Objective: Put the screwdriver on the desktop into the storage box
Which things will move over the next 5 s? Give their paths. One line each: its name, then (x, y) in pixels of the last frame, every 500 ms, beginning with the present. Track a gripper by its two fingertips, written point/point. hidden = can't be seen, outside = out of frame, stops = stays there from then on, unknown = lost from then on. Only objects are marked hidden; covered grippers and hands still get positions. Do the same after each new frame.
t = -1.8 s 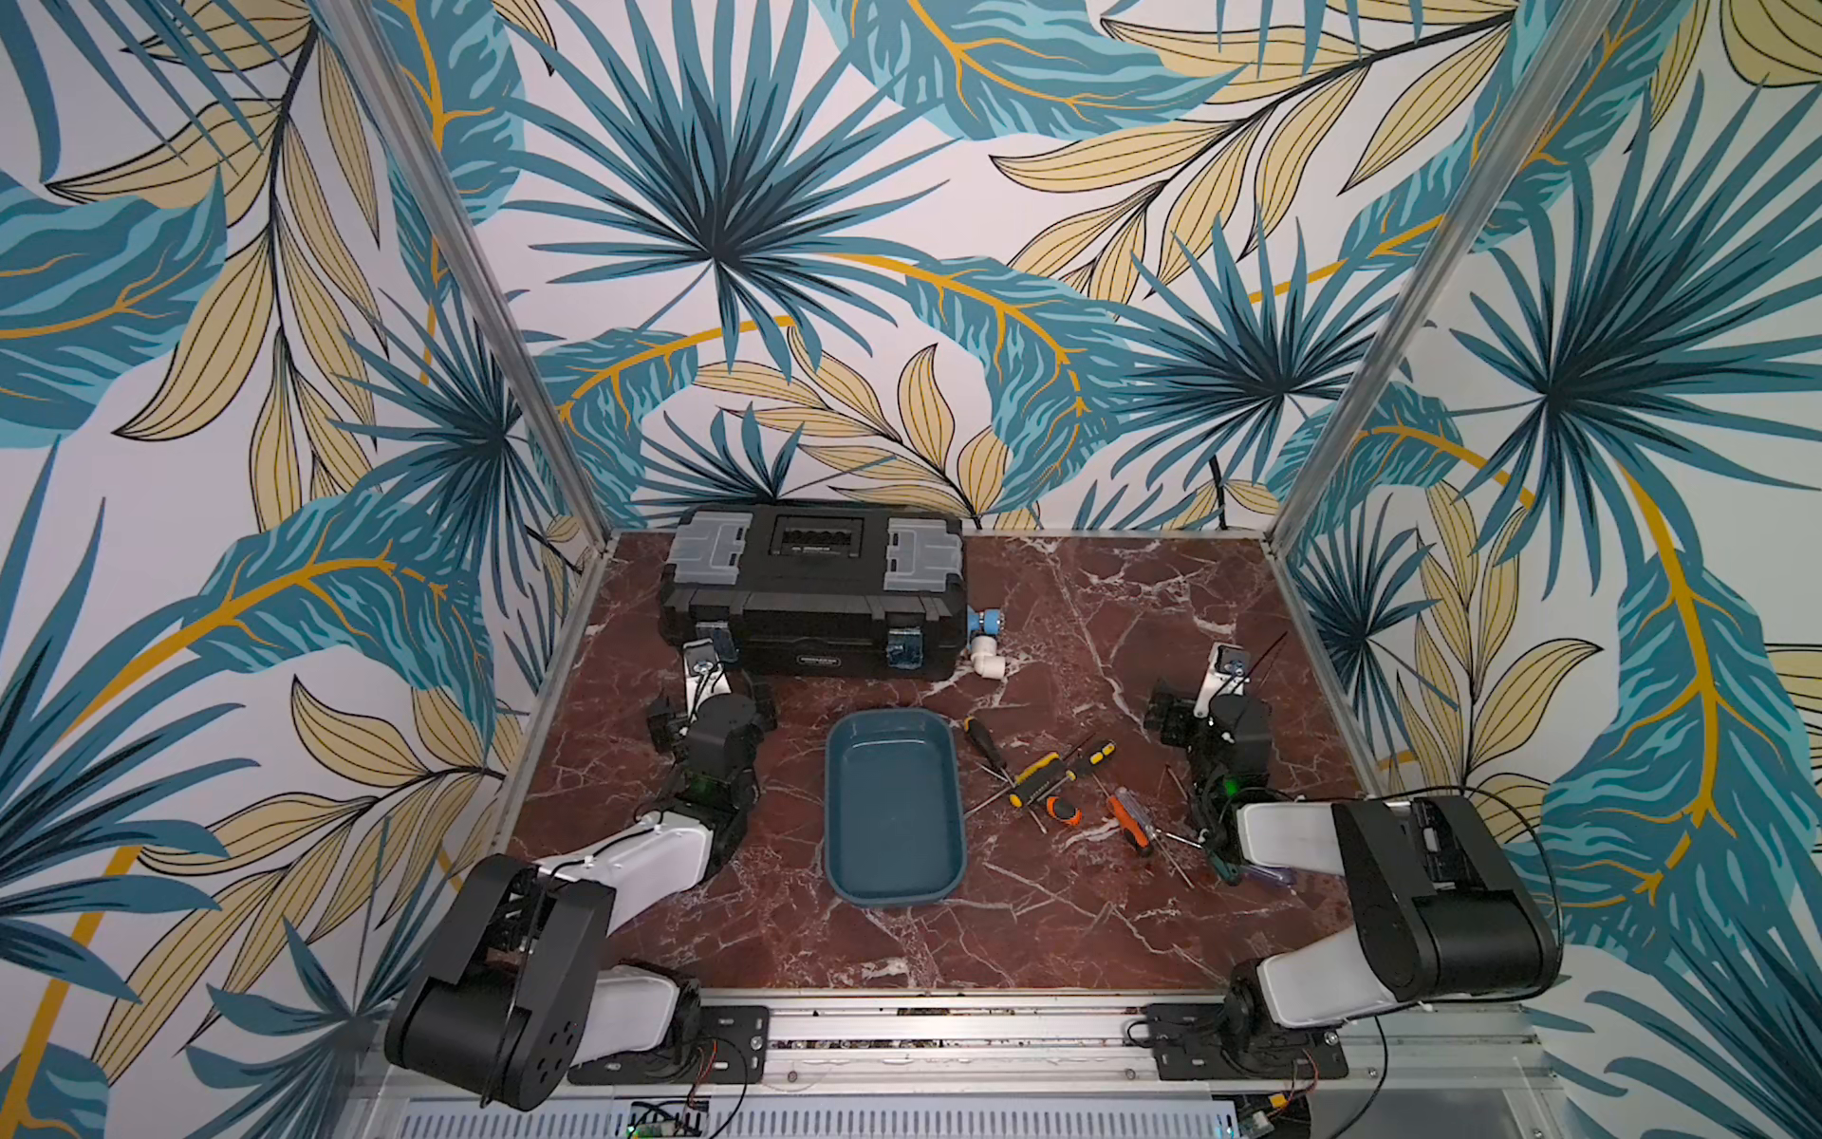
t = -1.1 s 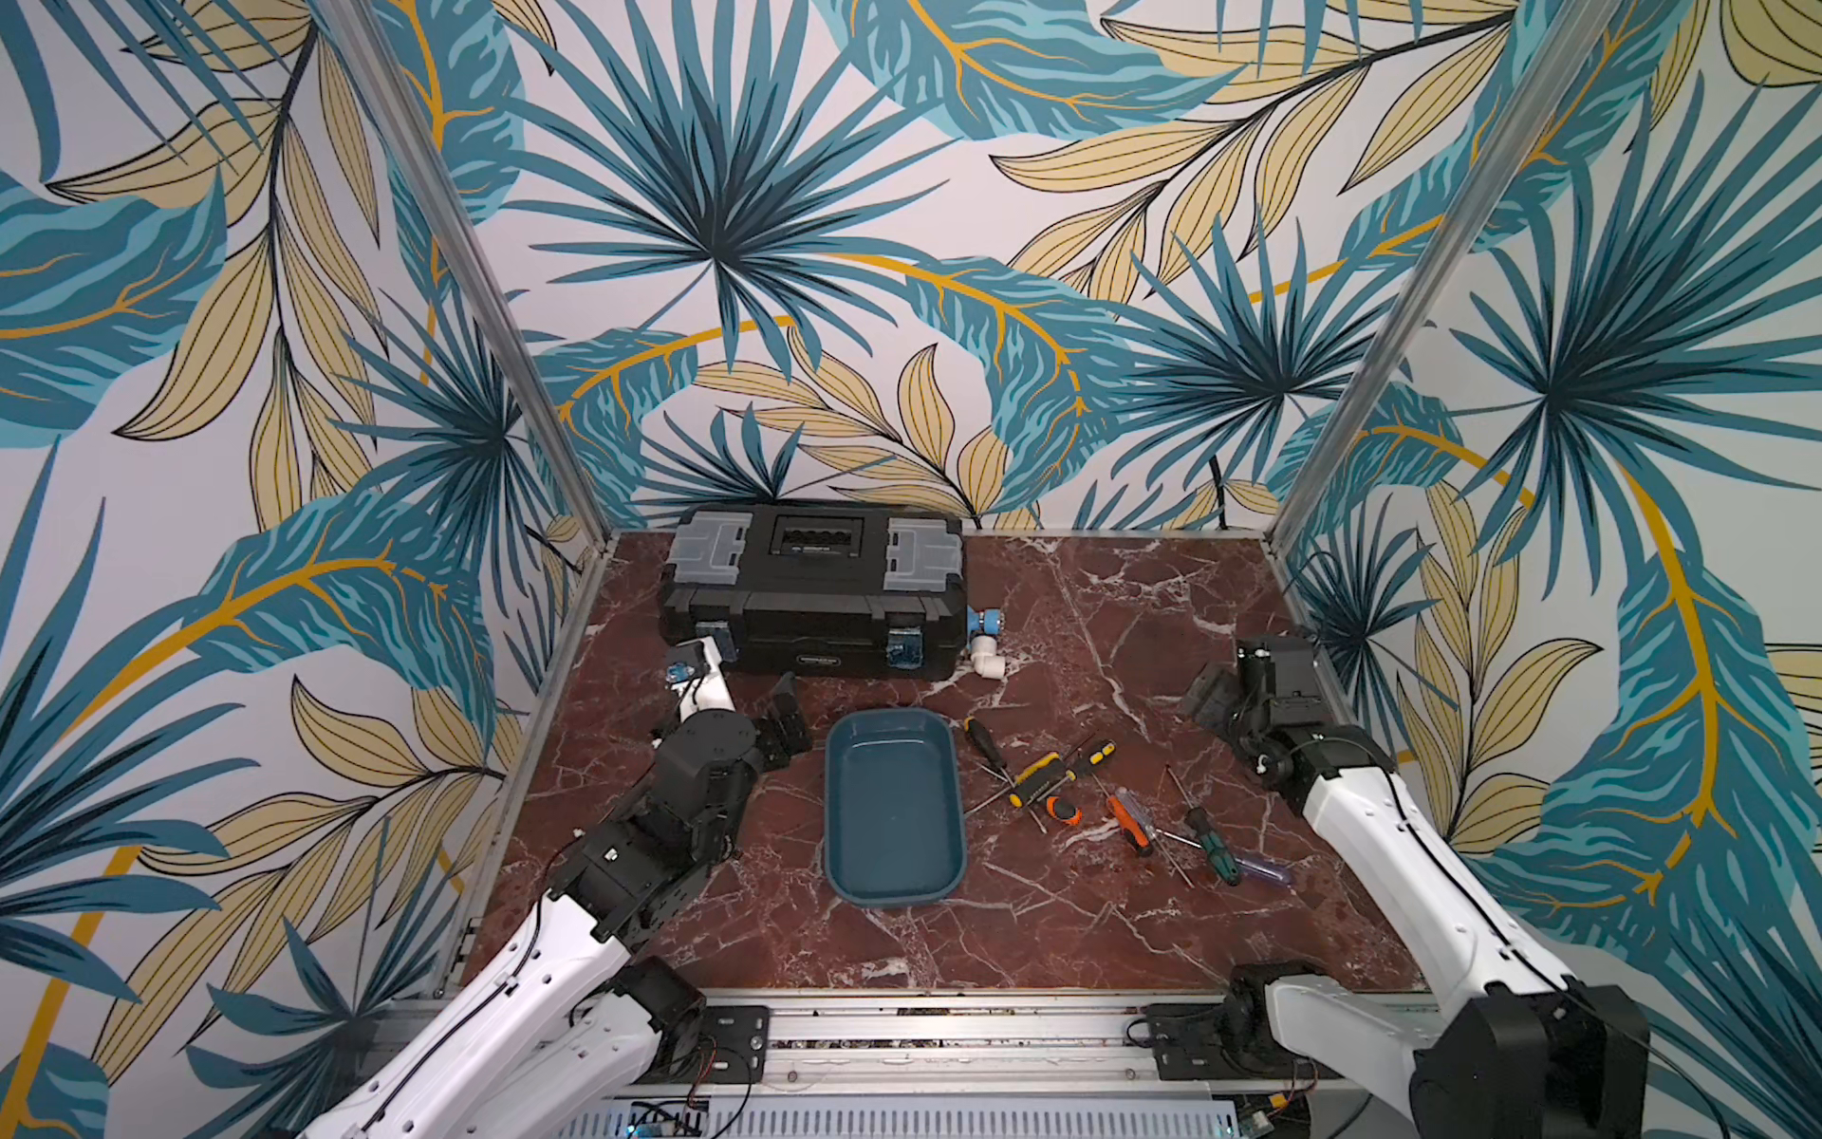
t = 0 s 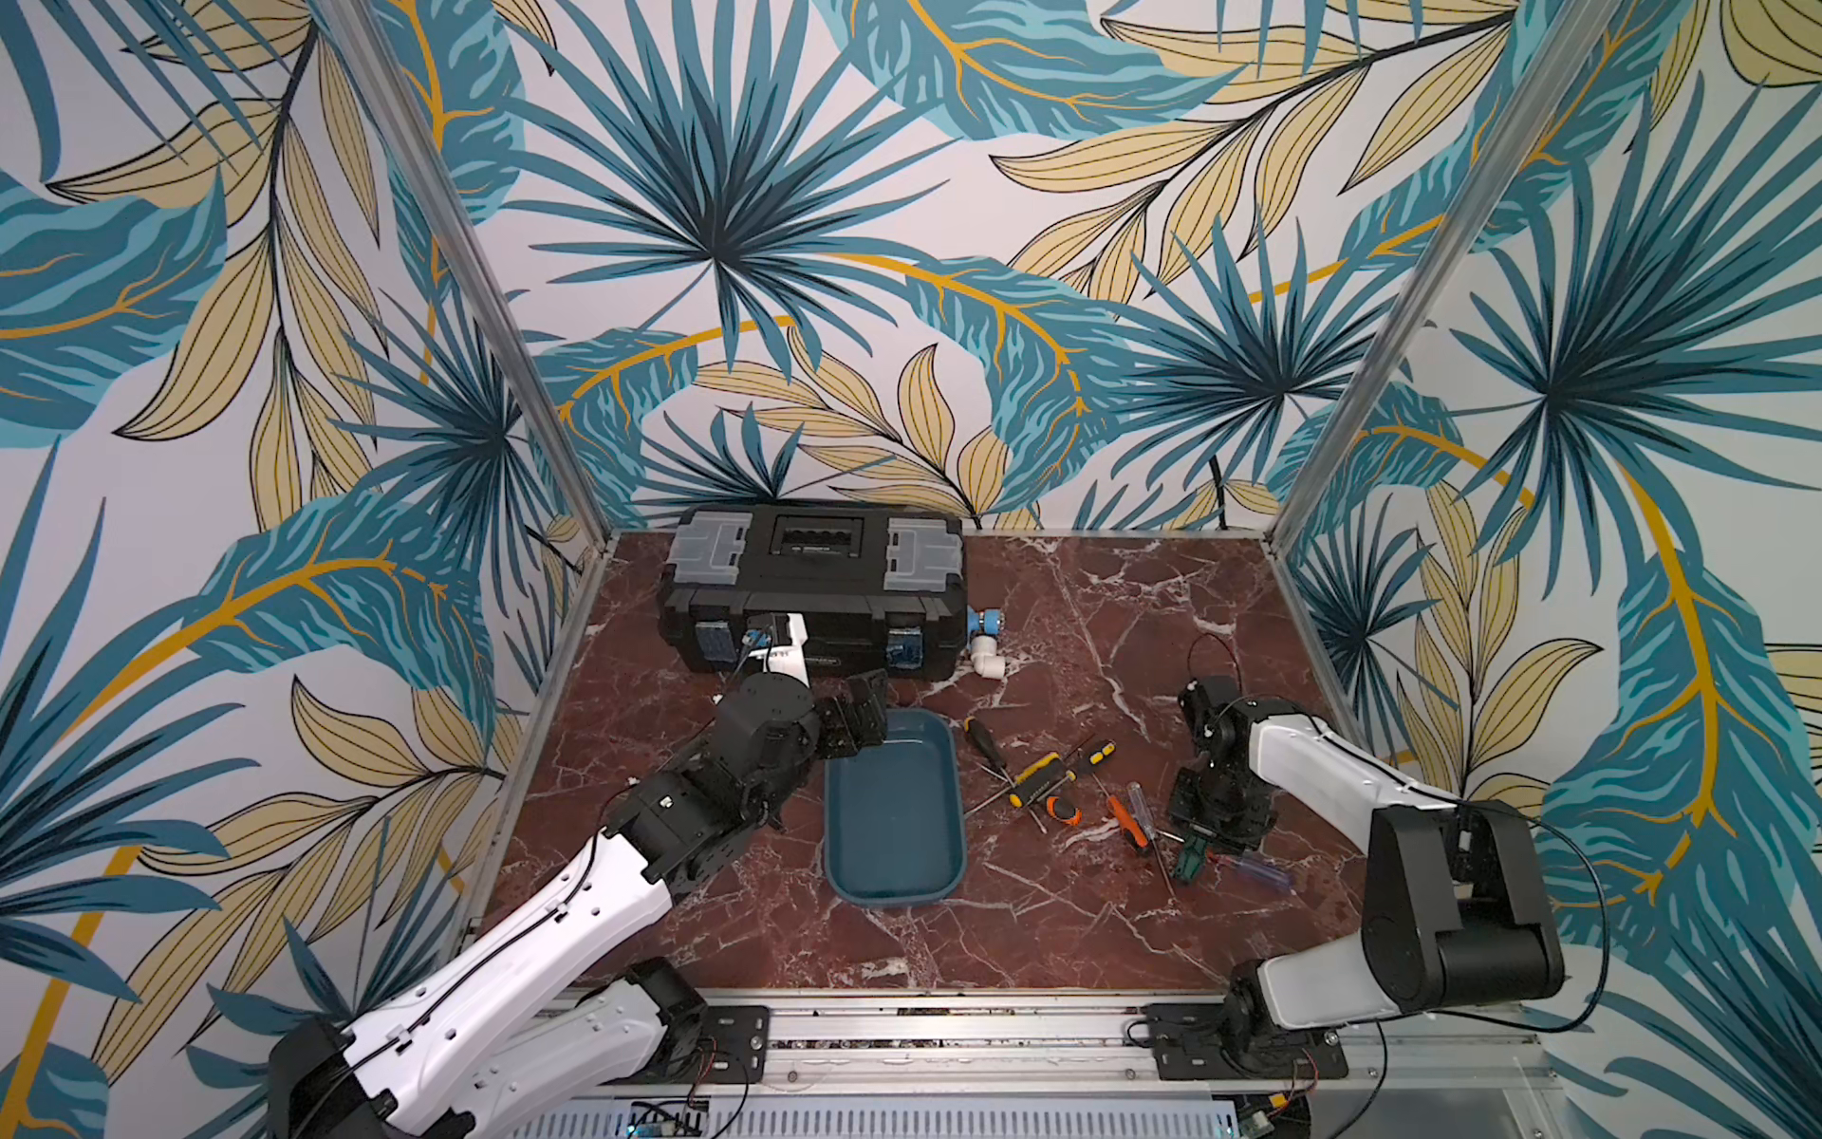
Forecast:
green-handled screwdriver: (1196, 829) (1193, 808) (1054, 716) (978, 711) (925, 687) (910, 677) (905, 672) (901, 667) (897, 678) (851, 803) (884, 801)
left gripper: (871, 681)/(883, 735) (878, 696)/(887, 741) (921, 639)/(934, 691) (967, 624)/(968, 671) (910, 619)/(921, 653) (896, 627)/(909, 657) (899, 638)/(910, 666) (902, 650)/(911, 676) (914, 678)/(920, 703) (846, 809)/(865, 812) (855, 806)/(880, 802)
right gripper: (1176, 829)/(1216, 840) (1178, 805)/(1209, 814) (1053, 723)/(1059, 745) (983, 710)/(986, 736) (958, 716)/(963, 749) (945, 712)/(951, 746) (933, 706)/(941, 738) (922, 699)/(930, 730) (914, 712)/(920, 743) (1011, 738)/(1019, 777) (1058, 730)/(1064, 770)

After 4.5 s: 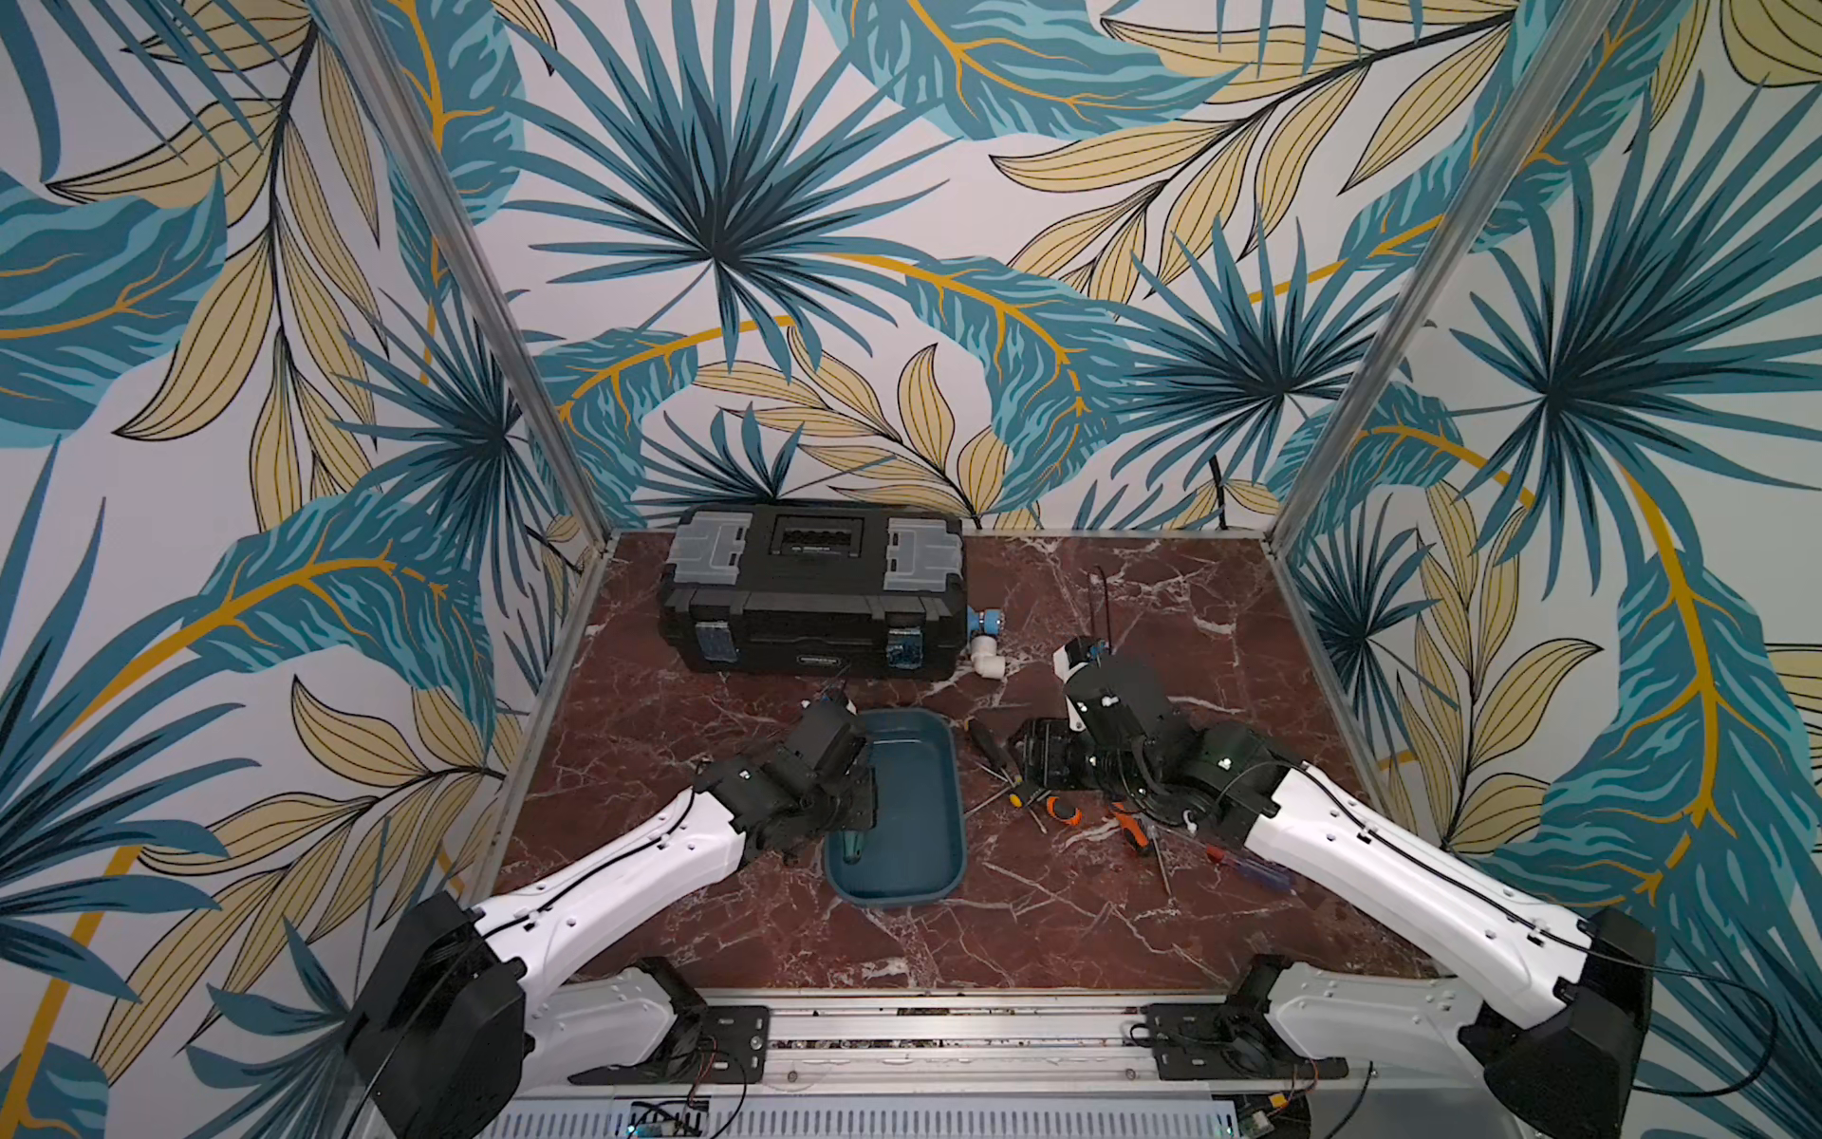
green-handled screwdriver: (851, 803) (884, 801) stops
black-handled screwdriver: (1002, 769) (1002, 769) (1002, 769) (1002, 769) (1002, 769) (1002, 771) (989, 759) (968, 738) (951, 725) (939, 718) (934, 712)
left gripper: (846, 809)/(865, 812) (855, 806)/(880, 802) (858, 768)/(877, 779) (859, 722)/(870, 753) (860, 675)/(863, 726) (858, 683)/(863, 732) (888, 685)/(893, 727) (941, 682)/(945, 714) (949, 669)/(955, 698) (936, 654)/(944, 681) (934, 646)/(942, 672)
right gripper: (1011, 738)/(1019, 777) (1058, 730)/(1064, 770) (1041, 732)/(1054, 766) (1009, 736)/(1029, 762) (976, 740)/(1005, 757) (983, 744)/(1009, 757) (979, 735)/(998, 750) (969, 716)/(976, 737) (959, 710)/(964, 738) (954, 722)/(960, 753) (953, 743)/(961, 771)

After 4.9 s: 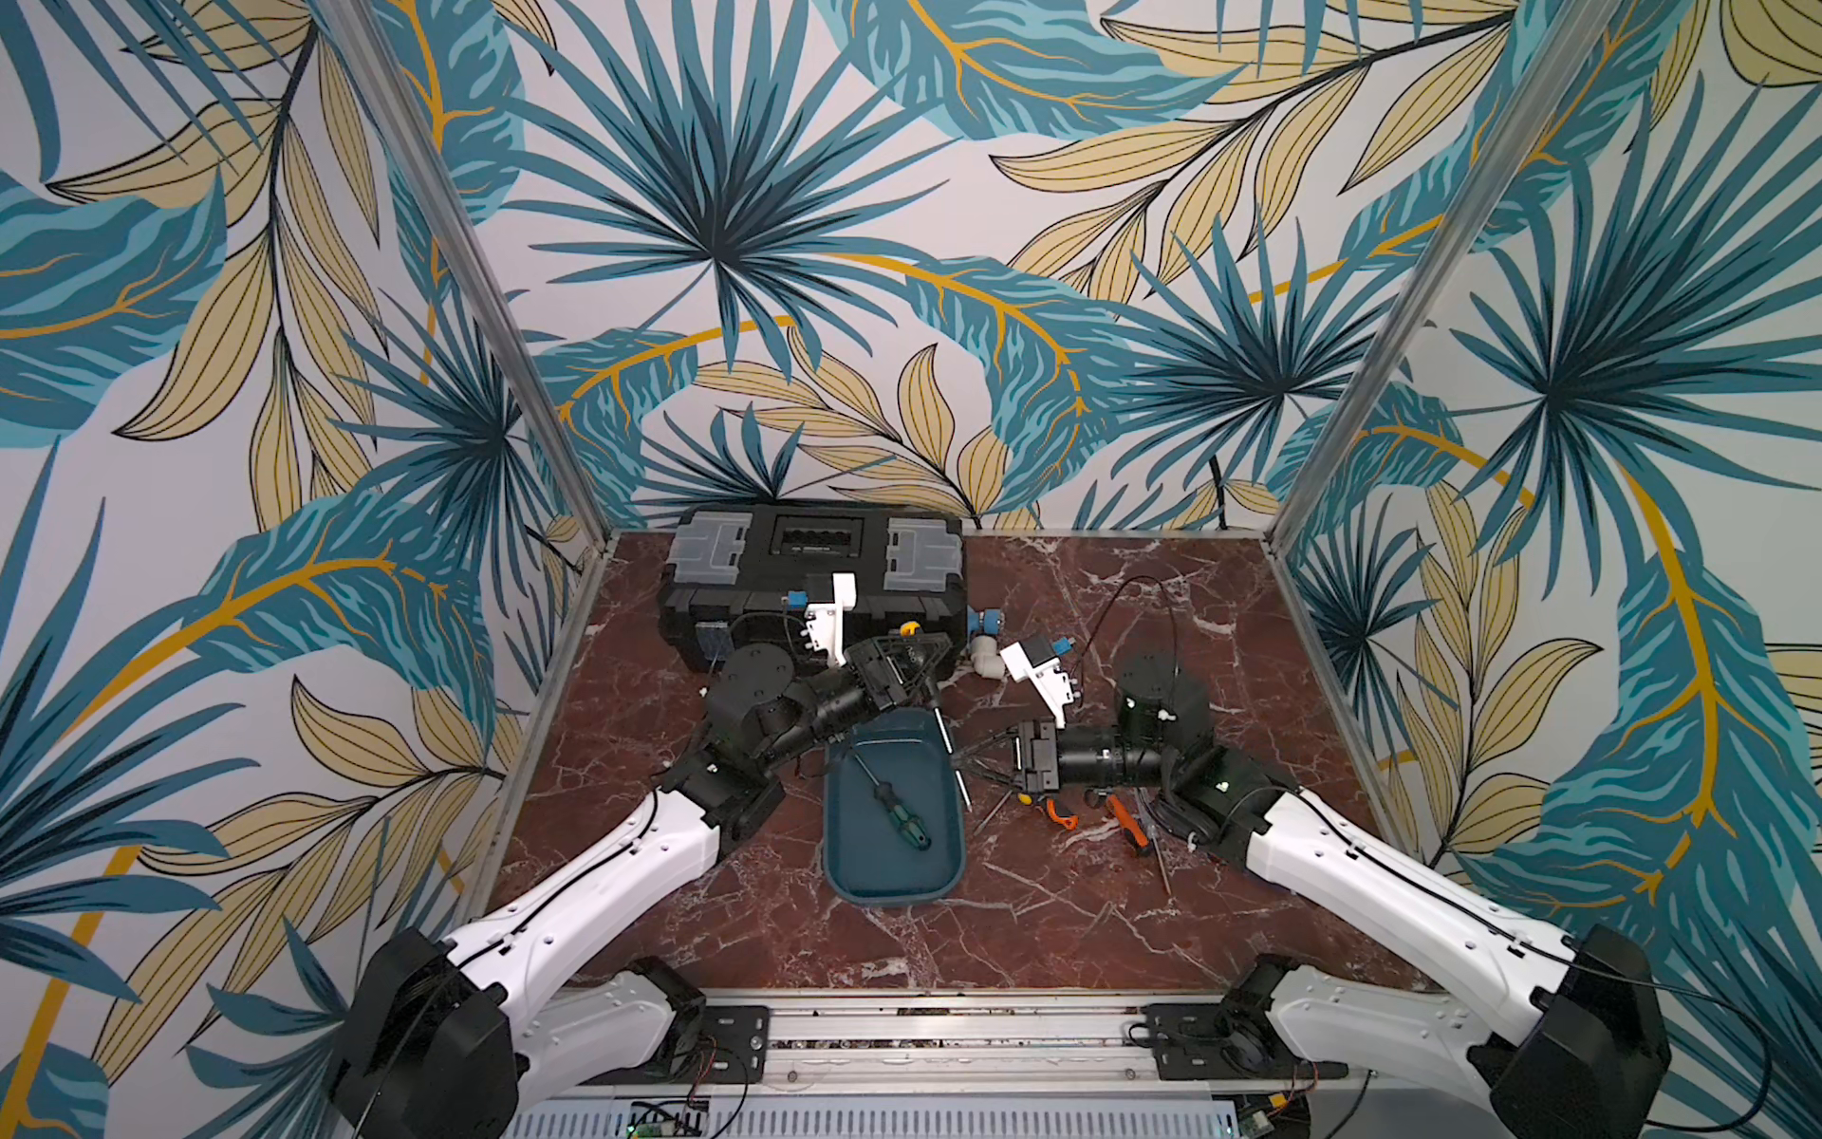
black-handled screwdriver: (934, 712) (934, 712) (934, 712) (939, 716) (947, 723) (935, 732) (909, 741) (887, 754) (880, 777) (880, 794) (875, 809)
left gripper: (934, 646)/(942, 672) (934, 645)/(942, 672) (934, 644)/(942, 672) (938, 659)/(946, 687) (945, 685)/(951, 713) (931, 706)/(939, 728) (902, 725)/(916, 737) (878, 745)/(897, 747) (871, 769)/(897, 769) (871, 786)/(900, 786) (873, 764)/(898, 751)
right gripper: (954, 743)/(962, 772) (949, 742)/(957, 770) (944, 741)/(953, 769) (949, 743)/(958, 773) (961, 747)/(969, 780) (979, 744)/(988, 781) (1003, 736)/(1012, 777) (1028, 730)/(1036, 775) (1059, 735)/(1065, 777) (1039, 757)/(1068, 780) (1031, 762)/(1060, 780)

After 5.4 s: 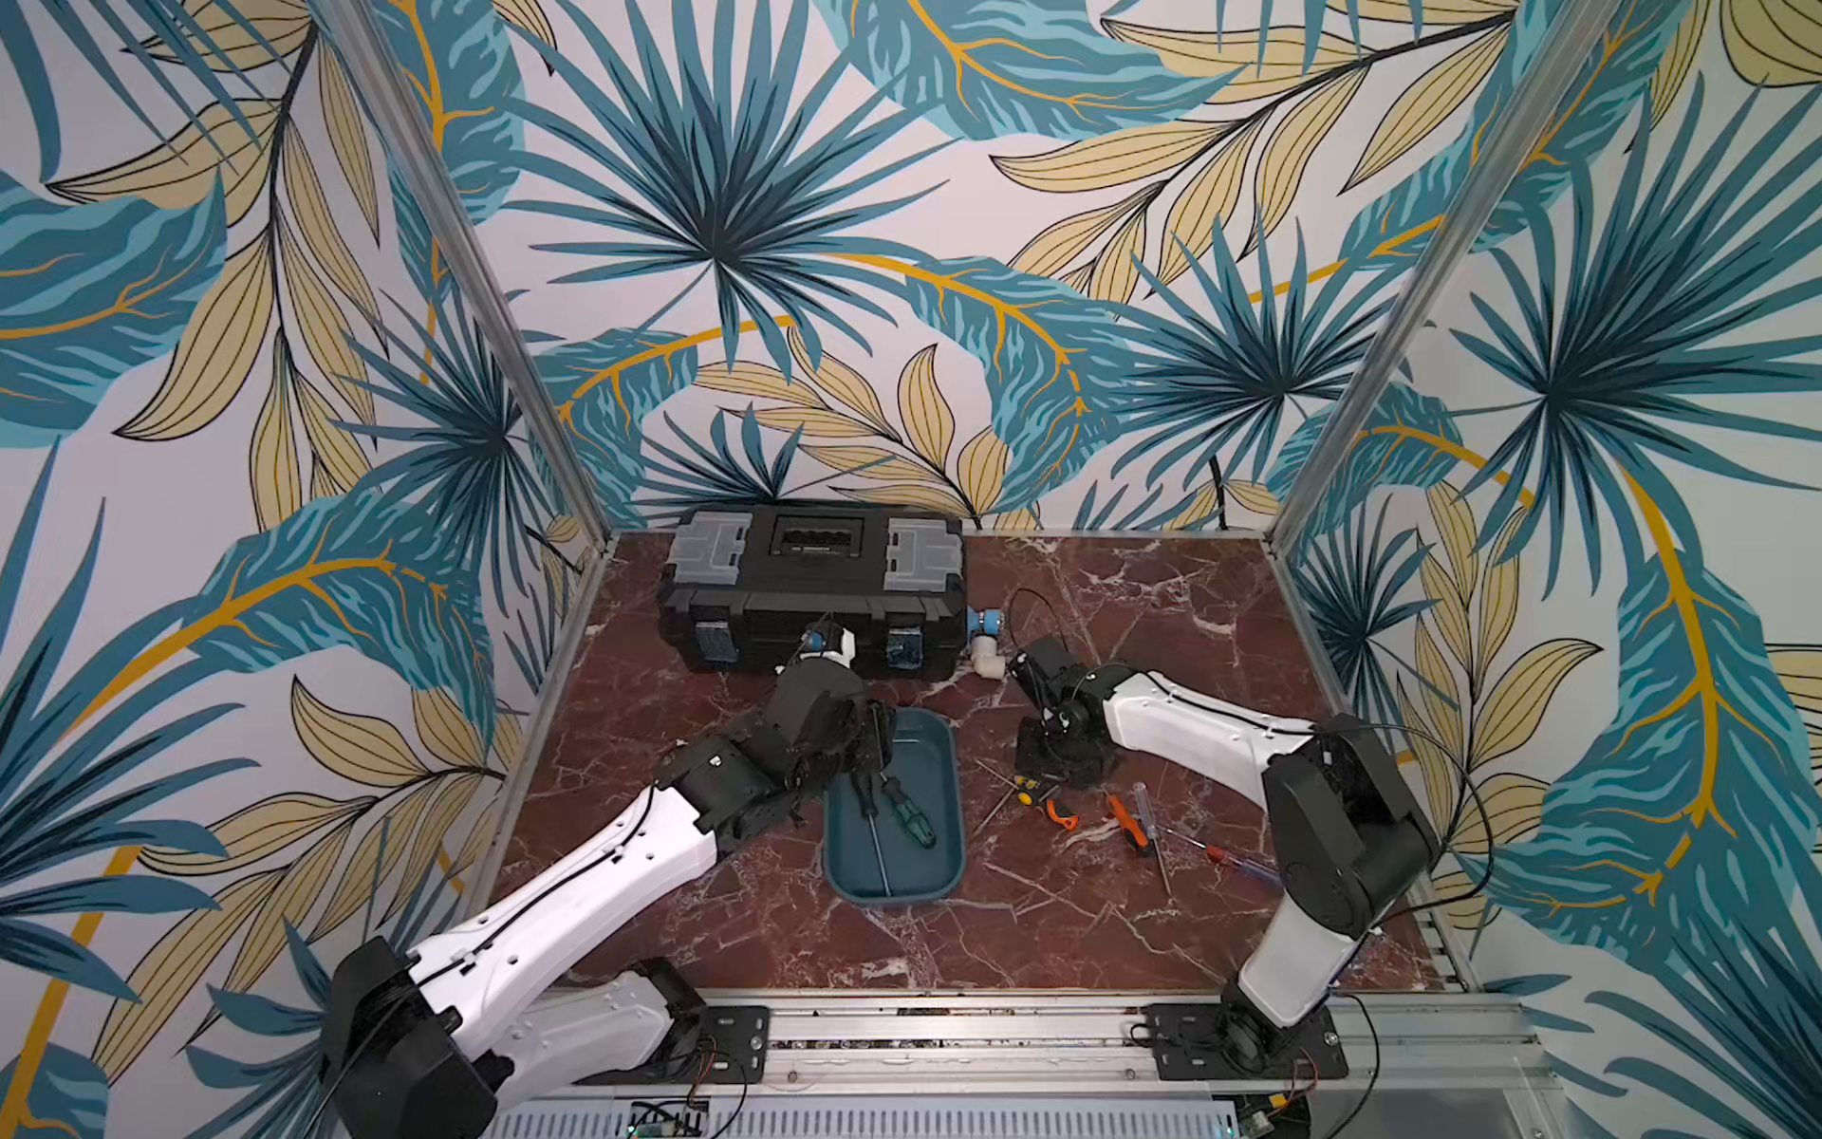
large black and yellow screwdriver: (1059, 769) (1038, 740) (1017, 711) (979, 698) (934, 726) (939, 723) (942, 726) (948, 715) stops
left gripper: (874, 746)/(897, 723) (896, 718)/(913, 720) (918, 691)/(929, 716) (935, 686)/(942, 720) (928, 712)/(934, 735) (931, 709)/(937, 732) (937, 709)/(942, 732) (937, 689)/(945, 712) (941, 685)/(950, 707) (946, 677)/(954, 701) (952, 692)/(959, 717)
right gripper: (1025, 766)/(1053, 780) (1012, 746)/(1033, 763) (999, 727)/(1012, 746) (969, 722)/(977, 745) (937, 760)/(942, 786) (937, 752)/(942, 777) (942, 763)/(948, 789) (954, 772)/(957, 806) (963, 762)/(966, 795) stops

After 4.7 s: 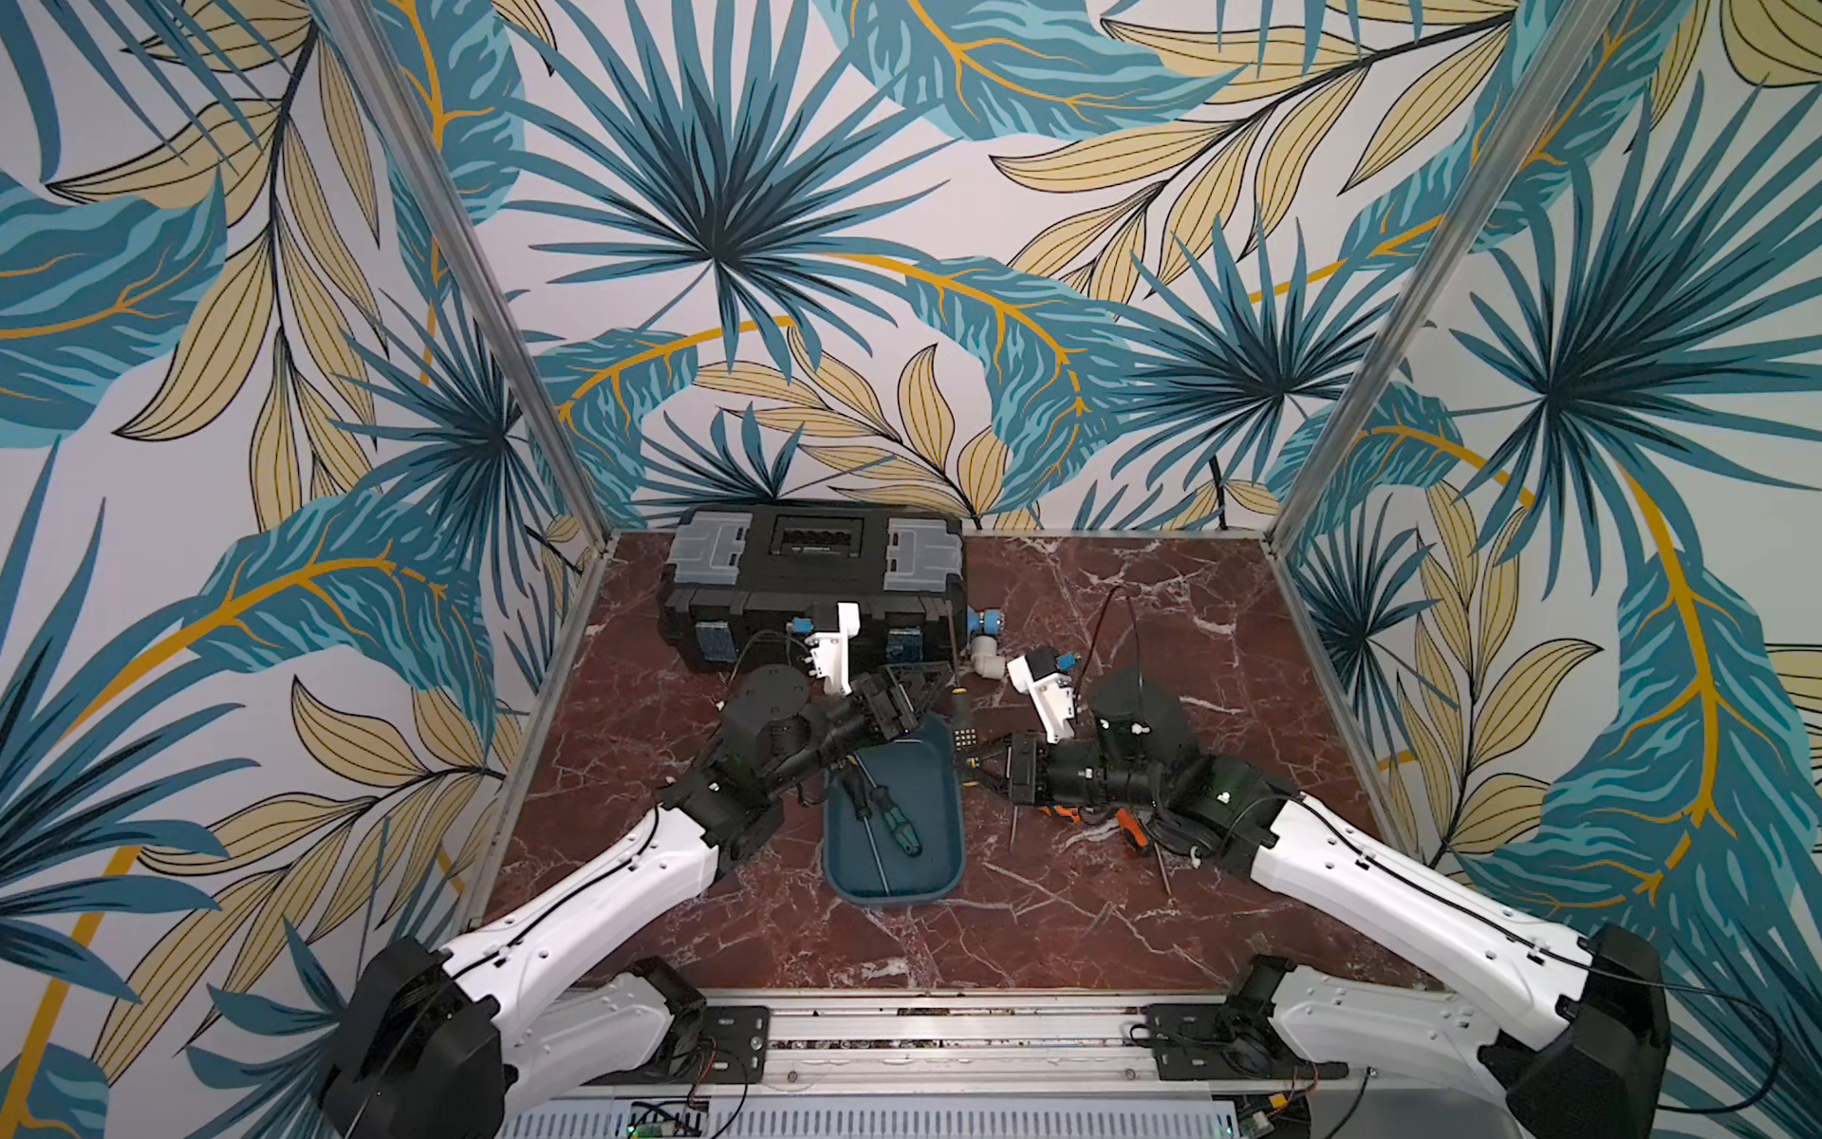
large black and yellow screwdriver: (959, 700) (959, 711) (955, 719) (913, 759) (912, 785) (927, 800) (937, 809) stops
left gripper: (948, 672)/(957, 698) (954, 705)/(961, 730) (961, 720)/(964, 743) (905, 764)/(922, 766) (900, 786)/(920, 781) (906, 792)/(929, 780) (897, 792)/(922, 766) (908, 792)/(934, 772) (911, 800)/(937, 786) stops
right gripper: (965, 749)/(968, 783) (963, 761)/(970, 793) (960, 768)/(969, 799) (996, 762)/(1004, 800) (1053, 767)/(1061, 807) (1081, 766)/(1088, 807) (1096, 763)/(1102, 806) (1090, 789)/(1107, 826) (1093, 789)/(1110, 826) stops

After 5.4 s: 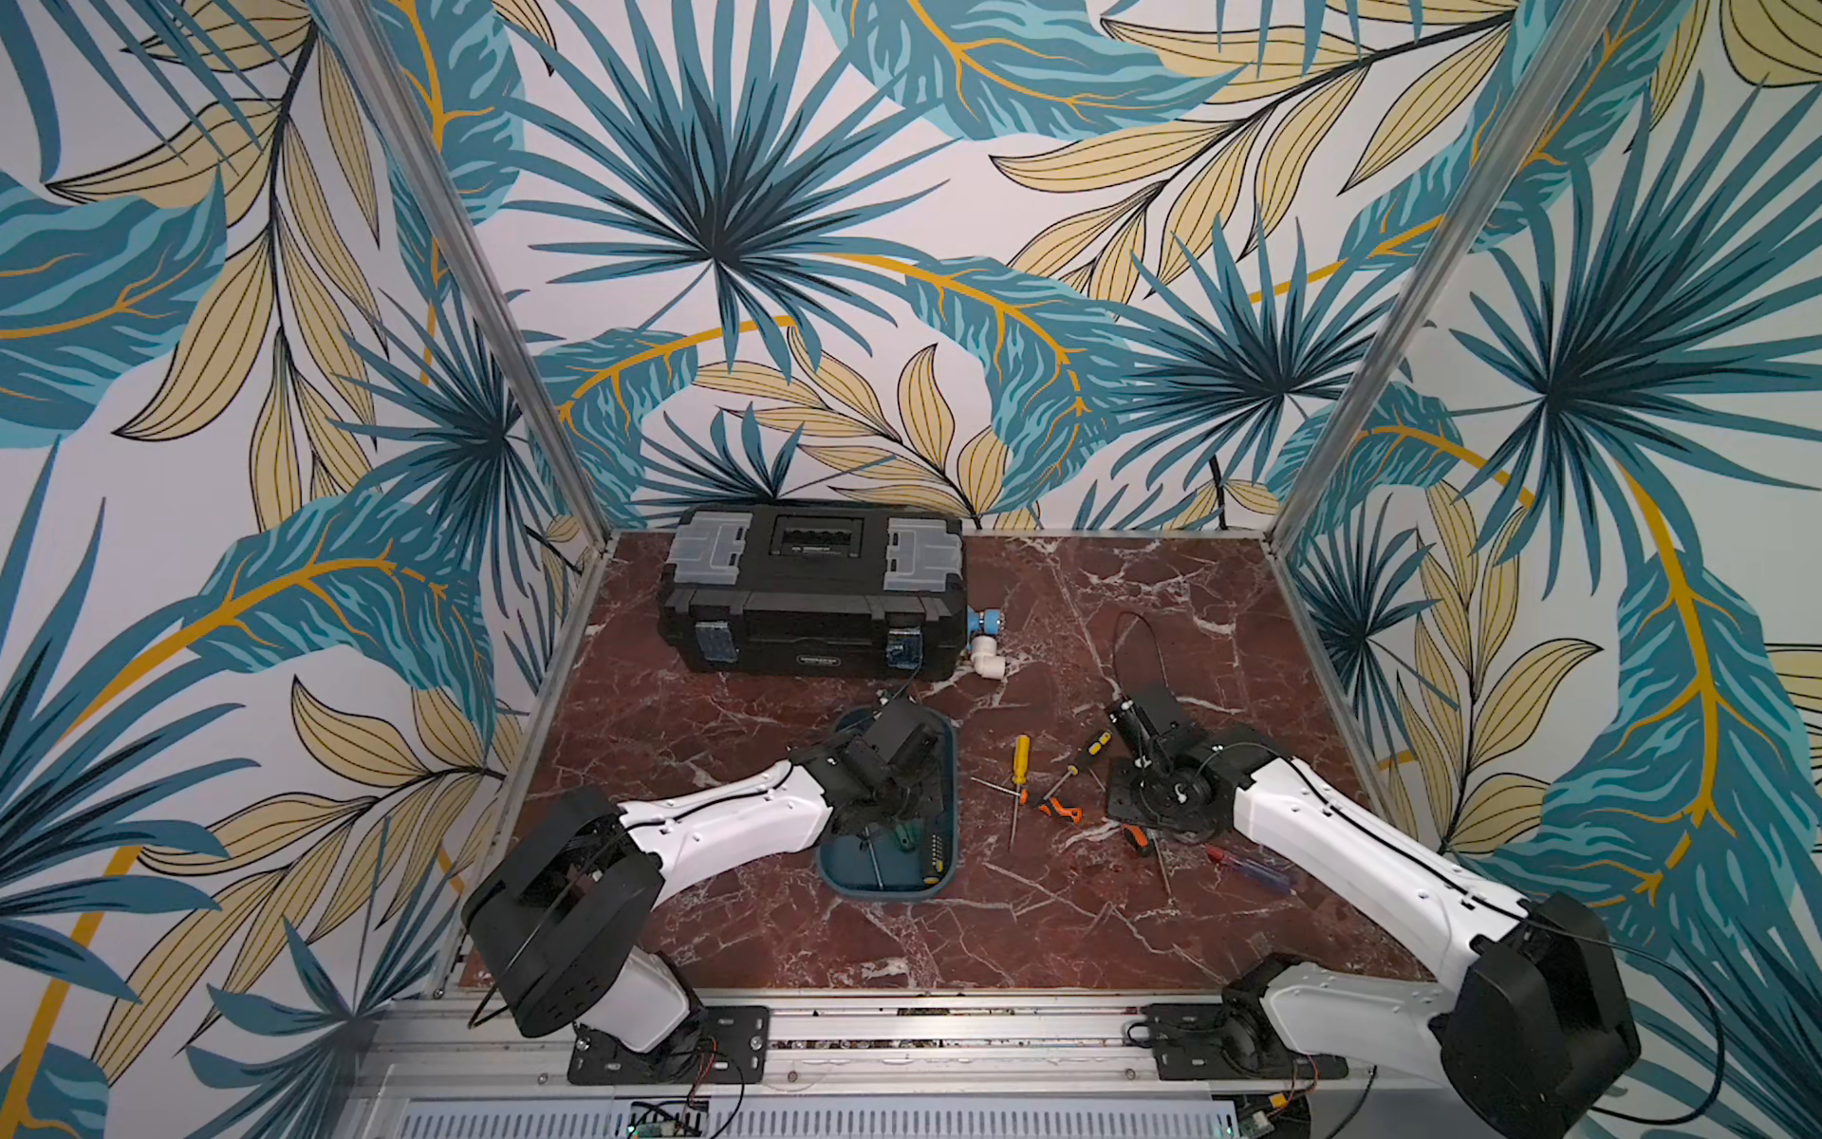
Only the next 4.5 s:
slim black and yellow screwdriver: (1076, 769) (1075, 766) (1074, 763) (1075, 757) (1078, 752) (1059, 774) (1028, 772) (986, 780) (953, 778) (923, 764)
left gripper: (905, 814)/(934, 806) (899, 807)/(925, 789) (893, 800)/(915, 771) (896, 804)/(916, 767) (933, 839)/(953, 805) (954, 822)/(968, 799) (956, 747)/(956, 781) (958, 731)/(957, 773) (938, 729)/(943, 758) (907, 722)/(914, 746)
right gripper: (1110, 783)/(1125, 820) (1090, 772)/(1110, 800) (1070, 761)/(1096, 779) (1056, 750)/(1085, 763) (1065, 749)/(1085, 769) (1051, 775)/(1067, 795) (1022, 777)/(1034, 799) (976, 779)/(990, 804) (950, 786)/(964, 814) (943, 806)/(953, 842)

